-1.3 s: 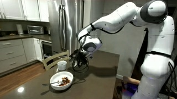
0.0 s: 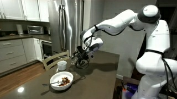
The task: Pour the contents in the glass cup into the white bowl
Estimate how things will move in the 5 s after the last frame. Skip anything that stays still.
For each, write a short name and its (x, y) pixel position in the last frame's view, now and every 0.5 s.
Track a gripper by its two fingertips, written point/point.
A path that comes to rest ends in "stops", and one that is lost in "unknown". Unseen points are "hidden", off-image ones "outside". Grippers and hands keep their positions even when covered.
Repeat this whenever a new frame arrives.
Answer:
clear glass cup: (74, 61) (75, 60) (77, 55) (77, 54) (77, 55) (77, 57) (77, 59) (78, 61) (78, 62) (78, 63) (78, 64)
gripper: (75, 65)/(72, 59) (75, 65)/(72, 59) (76, 60)/(73, 54) (76, 59)/(73, 54) (77, 60)/(73, 55) (77, 62)/(74, 57) (77, 64)/(74, 59) (78, 66)/(74, 61) (78, 66)/(74, 62) stops

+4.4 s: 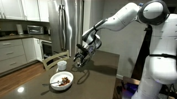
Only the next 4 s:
clear glass cup: (78, 63) (78, 64) (78, 65) (77, 67) stops
gripper: (78, 66)/(74, 62) (78, 67)/(75, 63) (78, 68)/(75, 64) (78, 69)/(75, 65) (79, 69)/(75, 64) (78, 67)/(74, 62) (77, 63)/(73, 58) (77, 58)/(73, 53) (77, 55)/(72, 49)

